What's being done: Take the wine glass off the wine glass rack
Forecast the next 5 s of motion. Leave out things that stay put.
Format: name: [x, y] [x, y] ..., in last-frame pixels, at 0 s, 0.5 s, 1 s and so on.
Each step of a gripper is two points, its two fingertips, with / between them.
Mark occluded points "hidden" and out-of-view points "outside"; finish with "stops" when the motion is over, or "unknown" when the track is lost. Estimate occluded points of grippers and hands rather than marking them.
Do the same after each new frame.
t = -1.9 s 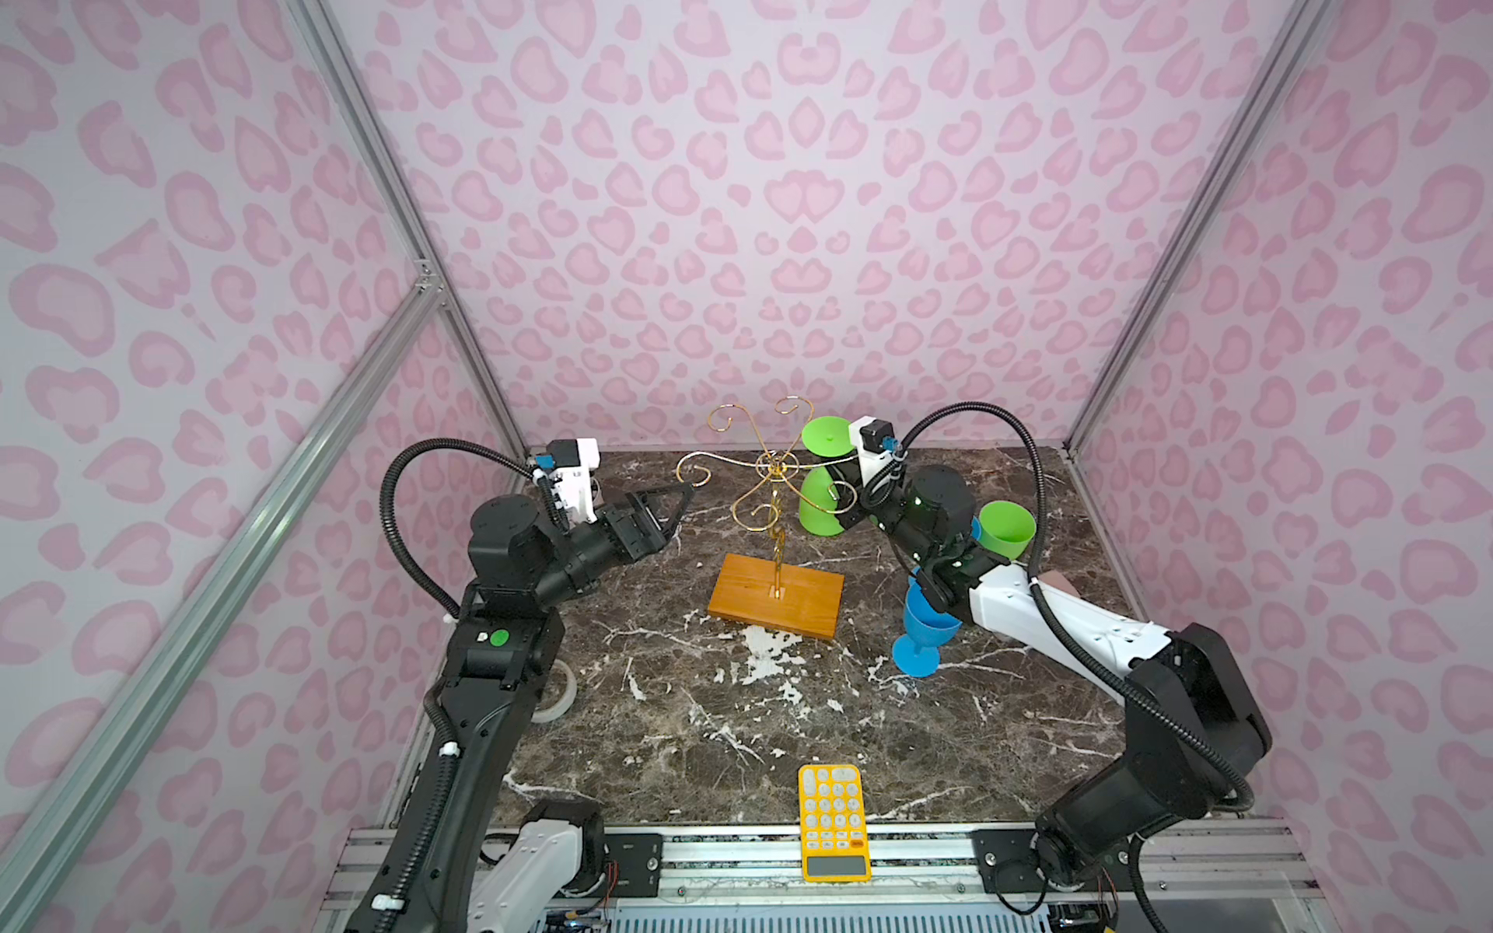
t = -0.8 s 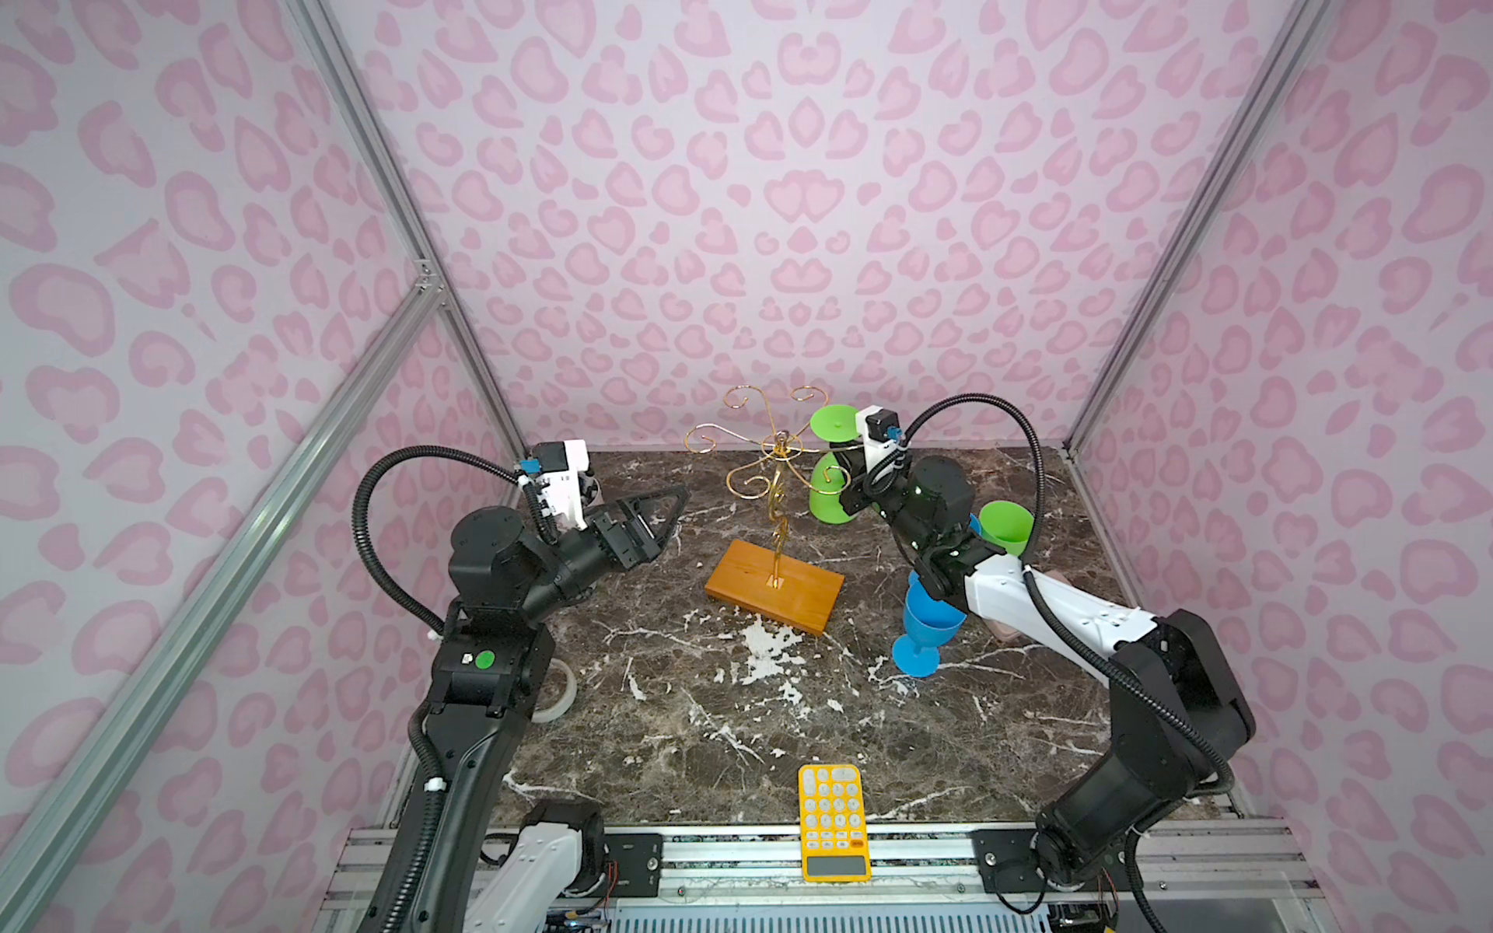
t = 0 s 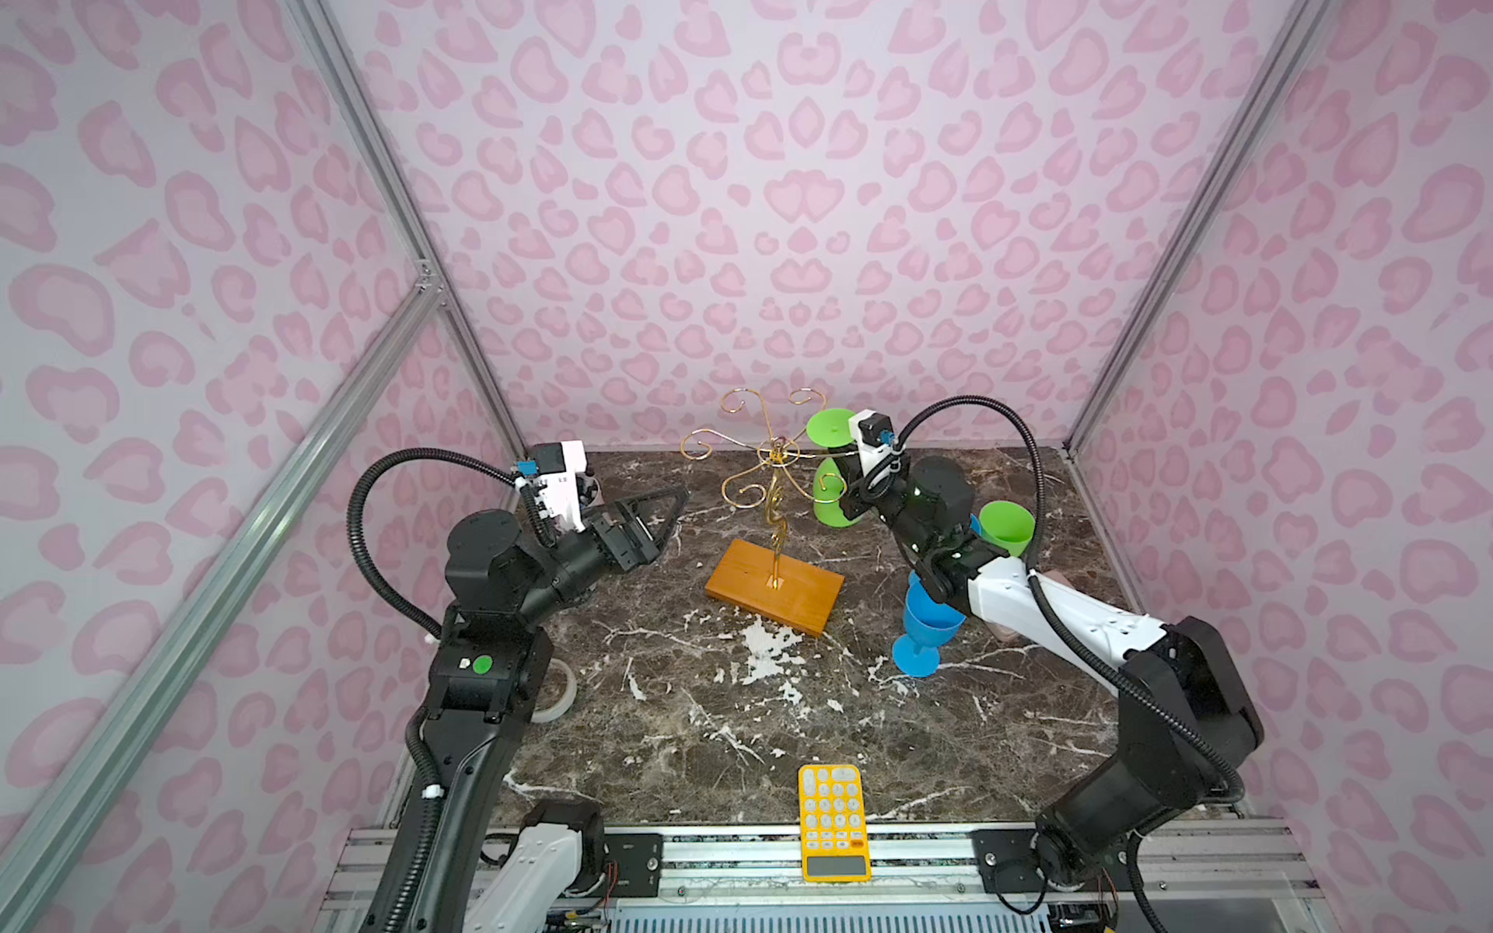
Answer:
green wine glass: [831, 469] [828, 476] [833, 469] [835, 469] [835, 469] [835, 469] [838, 466] [846, 469] [865, 473] [884, 468] [902, 464]
robot's left gripper: [651, 499]/[685, 492] [651, 499]/[685, 492] [653, 501]/[687, 493] [711, 517]/[736, 502] [730, 508]/[745, 498] [738, 498]/[742, 494] [741, 496]/[743, 493] [742, 496]/[744, 493] [740, 496]/[742, 493] [728, 494]/[735, 486] [717, 502]/[736, 481]
robot's right gripper: [833, 446]/[835, 445] [831, 453]/[833, 452] [833, 447]/[835, 446] [833, 447]/[836, 446] [834, 448]/[836, 446] [834, 448]/[837, 447] [835, 446]/[838, 445] [854, 438]/[856, 438] [868, 446]/[870, 445] [887, 439]/[890, 438] [906, 433]/[908, 433]

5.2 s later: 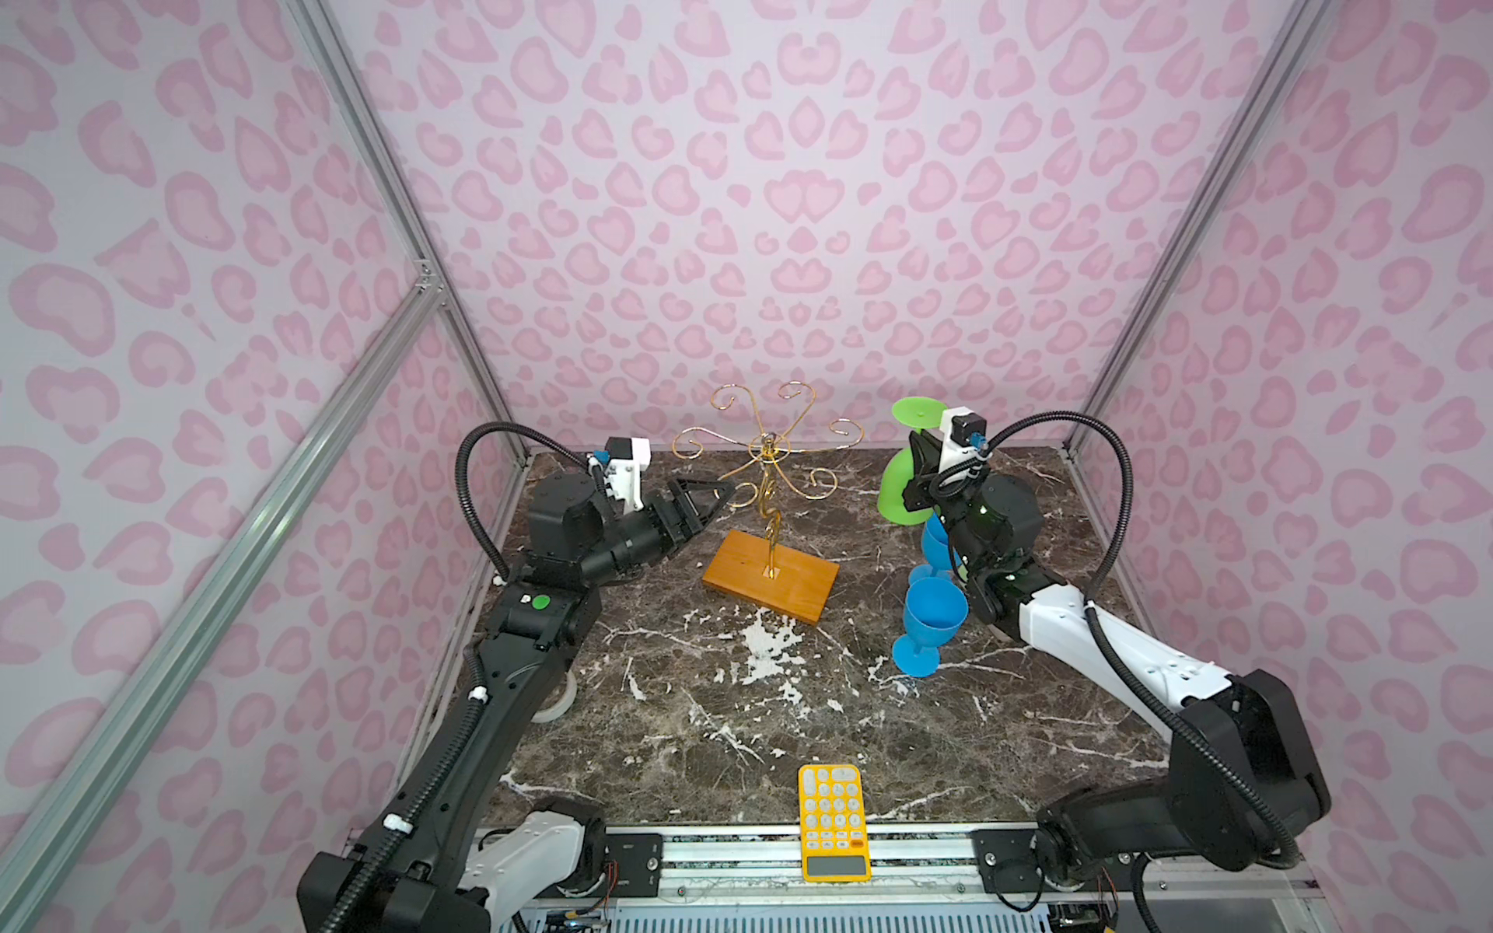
green wine glass: [910, 462] [905, 478] [861, 527] [817, 566] [786, 572] [775, 556] [772, 527] [779, 439] [807, 415] [828, 378] [831, 329]
robot's left gripper: [711, 509]/[732, 487] [680, 544]/[700, 529] [712, 529]/[715, 512] [752, 535]/[753, 518] [761, 548]/[761, 533] [764, 548]/[764, 544] [755, 528]/[754, 526] [747, 451]/[745, 450] [768, 420]/[766, 419] [793, 374]/[791, 371] [792, 313]/[790, 310]
robot's right gripper: [913, 434]/[915, 433] [906, 446]/[909, 445] [857, 513]/[859, 511] [803, 559]/[805, 556] [776, 564]/[778, 560] [766, 546]/[768, 543] [789, 562]/[808, 526] [896, 520]/[905, 493] [924, 479]/[916, 454] [912, 450]/[903, 428] [915, 426]/[908, 406]

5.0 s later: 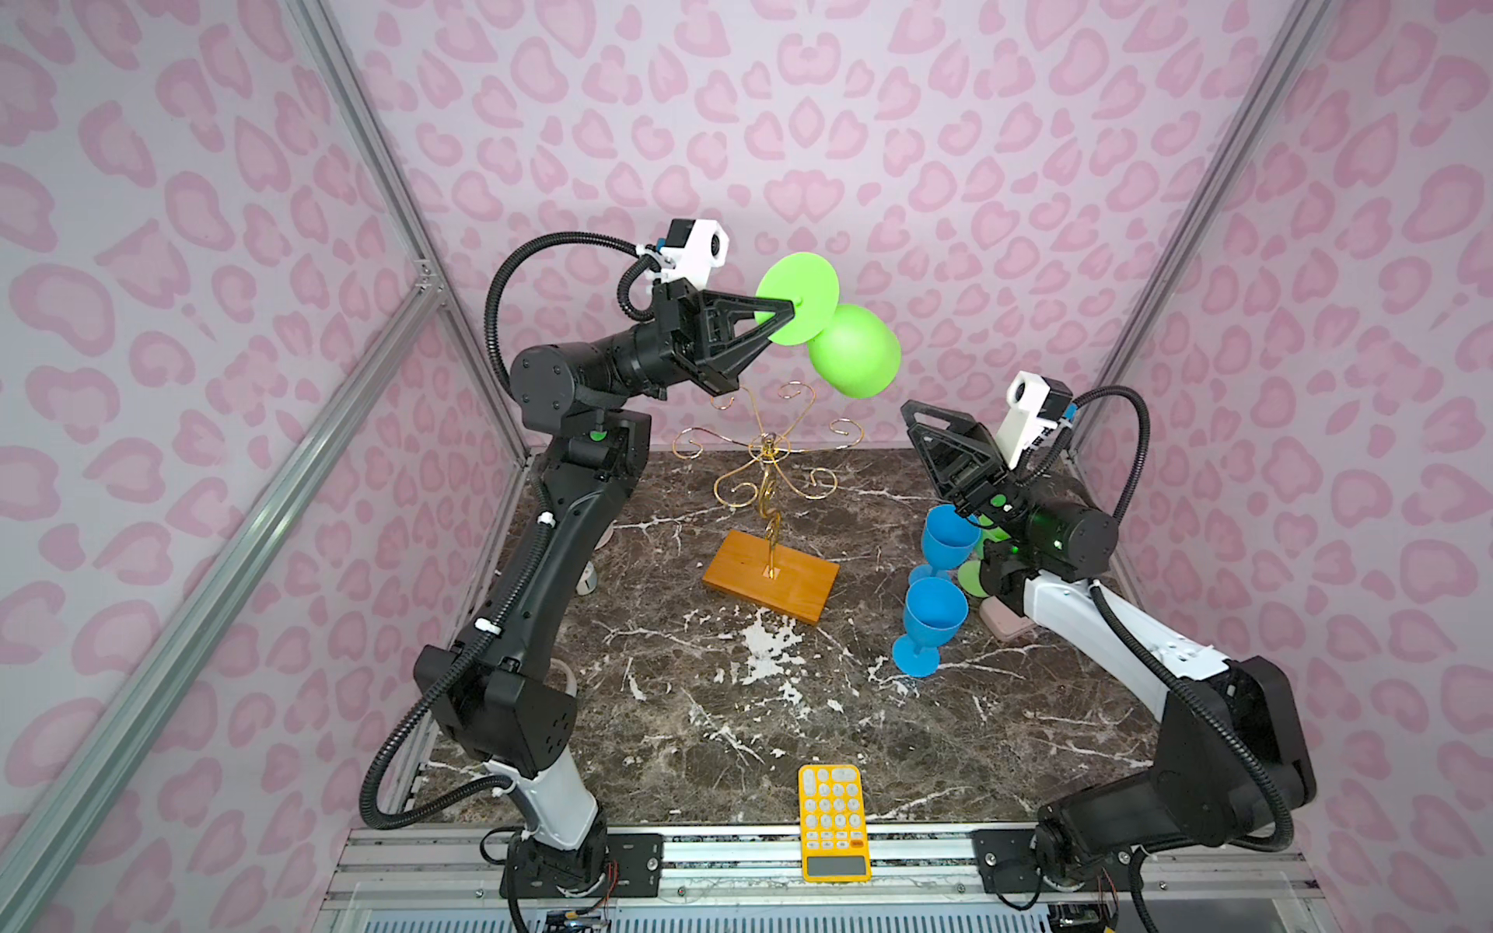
green wine glass: [831, 329] [819, 315] [819, 317] [818, 317] [820, 316] [838, 315] [875, 294] [907, 305] [928, 393] [917, 449] [904, 490]
robot's left gripper: [792, 313]/[790, 310] [778, 311]/[775, 309] [775, 311]/[772, 308] [772, 314]/[769, 312] [766, 307]/[762, 305] [769, 322]/[741, 300] [765, 338]/[723, 297] [735, 355]/[709, 314] [680, 357]/[677, 340] [611, 383]/[638, 374] [559, 414]/[614, 407]
robot's right gripper: [915, 426]/[908, 406] [899, 406]/[892, 386] [883, 393]/[875, 371] [876, 379]/[866, 356] [866, 368]/[865, 364] [873, 365]/[872, 364] [903, 342]/[902, 341] [922, 341]/[923, 341] [929, 405]/[929, 405] [917, 465]/[918, 464] [890, 501]/[891, 500]

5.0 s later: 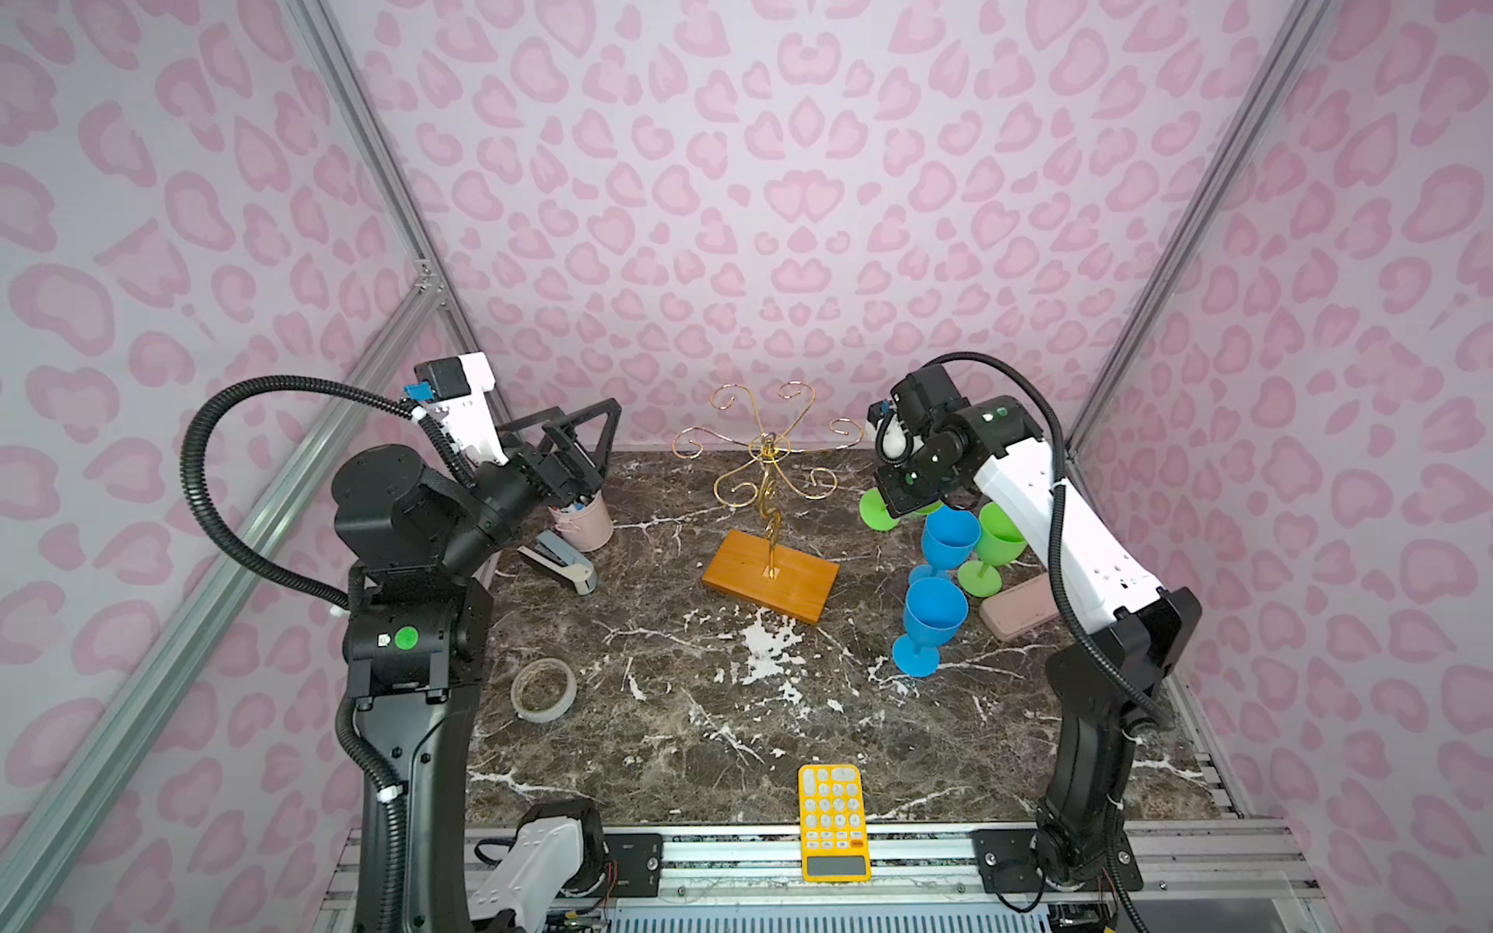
green wine glass: [905, 487] [893, 529] stops
blue wine glass: [928, 625] [928, 625] [928, 625] [928, 625] [928, 625] [928, 625] [933, 644] [933, 654] [922, 660] [906, 673] [903, 674]
robot's left gripper: [562, 411]/[615, 405] [540, 428]/[604, 420] [532, 434]/[599, 425] [529, 444]/[596, 434] [527, 500]/[594, 486] [562, 570]/[624, 556] [565, 608]/[626, 595] [570, 587]/[632, 580] [564, 578]/[625, 568] stops
robot's right gripper: [891, 499]/[892, 498] [881, 528]/[881, 528] [872, 527]/[877, 523] [876, 494]/[889, 488] [896, 477]/[957, 453] [947, 531]/[1013, 517] [976, 567]/[1041, 567] [966, 568]/[1030, 565] [953, 553]/[1018, 541] [947, 560]/[1003, 553] [933, 621]/[965, 620]

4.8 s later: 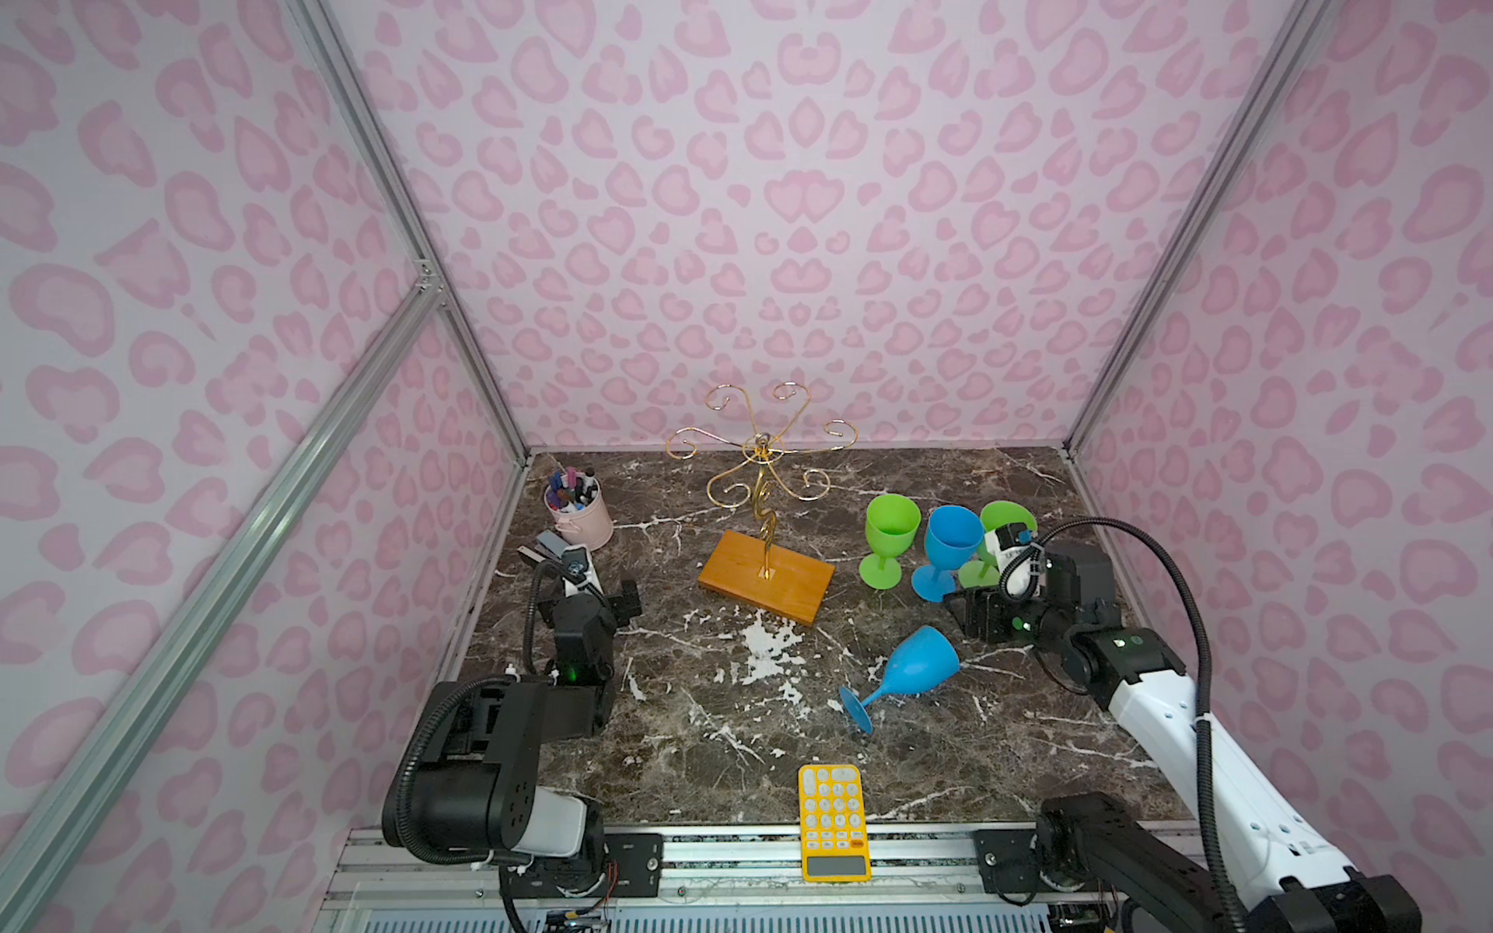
blue wine glass: [905, 674] [899, 675] [893, 676] [877, 662] [875, 658] [881, 642] [886, 626] [892, 612] stops
robot's right gripper: [944, 599]/[980, 595] [922, 641]/[949, 644] [919, 639]/[926, 641] [912, 609]/[922, 609] [905, 625]/[917, 626] [892, 626]/[892, 626] [895, 594]/[895, 593] [874, 593]/[875, 593] [862, 597]/[862, 597] [880, 585]/[881, 585] [864, 595]/[864, 595]

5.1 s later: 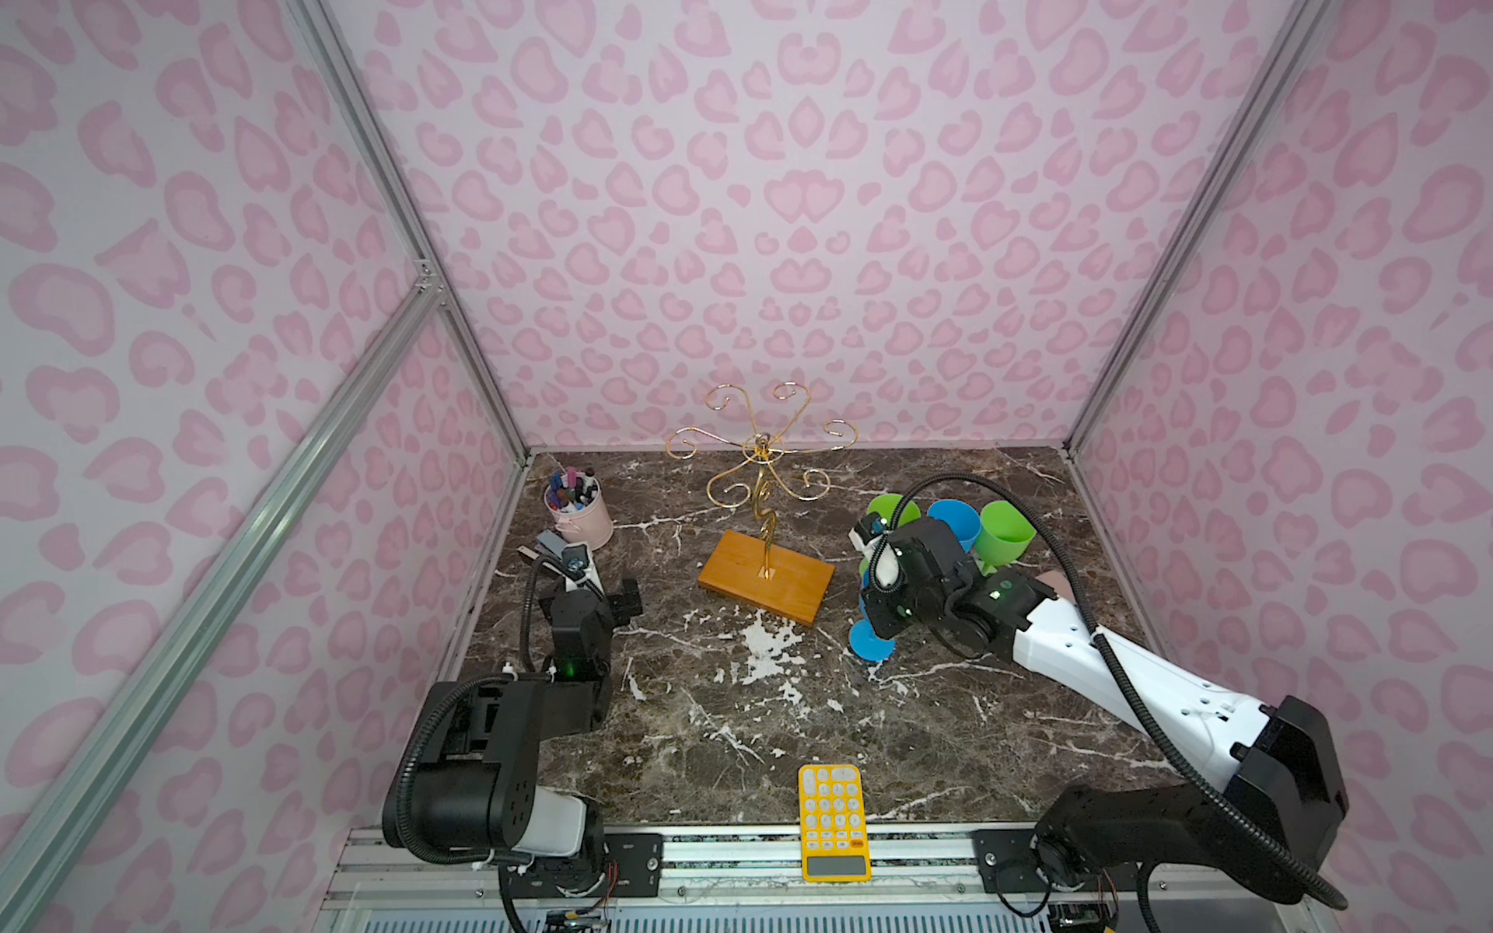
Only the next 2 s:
robot's right gripper: [862, 595]/[865, 594] [847, 596]/[897, 567] [931, 562]/[996, 549] [976, 572]/[1044, 574] [981, 587]/[1046, 588]

